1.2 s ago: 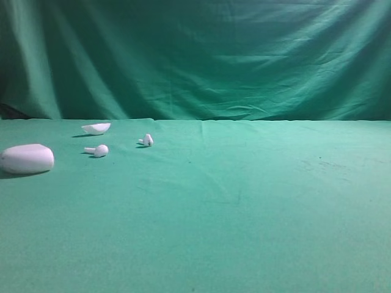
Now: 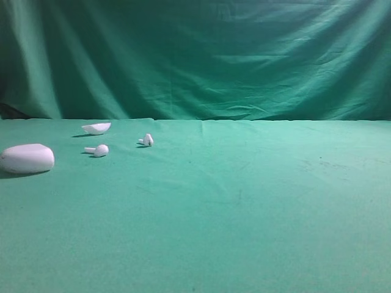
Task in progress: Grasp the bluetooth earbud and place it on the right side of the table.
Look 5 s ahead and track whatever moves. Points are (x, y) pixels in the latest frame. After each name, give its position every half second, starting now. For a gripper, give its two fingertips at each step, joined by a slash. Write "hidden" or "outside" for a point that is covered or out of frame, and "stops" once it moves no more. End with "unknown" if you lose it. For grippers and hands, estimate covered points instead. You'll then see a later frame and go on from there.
white bluetooth earbud: (147, 140) (147, 140) (147, 140) (147, 140) (147, 140) (147, 140) (148, 140) (152, 136) (167, 66) (307, 24) (387, 94)
black robot gripper: outside outside outside (235, 53)/(247, 55) (150, 106)/(170, 106) (134, 140)/(163, 138) (138, 144)/(161, 143) (150, 142)/(161, 141) (164, 68)/(175, 68) (298, 23)/(310, 22) (384, 131)/(390, 130)

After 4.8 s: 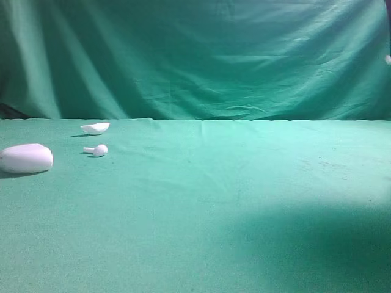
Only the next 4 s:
white bluetooth earbud: (390, 60) (385, 127) (383, 155) stops
black robot gripper: outside (383, 135)/(390, 134) (382, 163)/(390, 162) (378, 165)/(390, 164) (372, 78)/(390, 78) outside outside outside outside

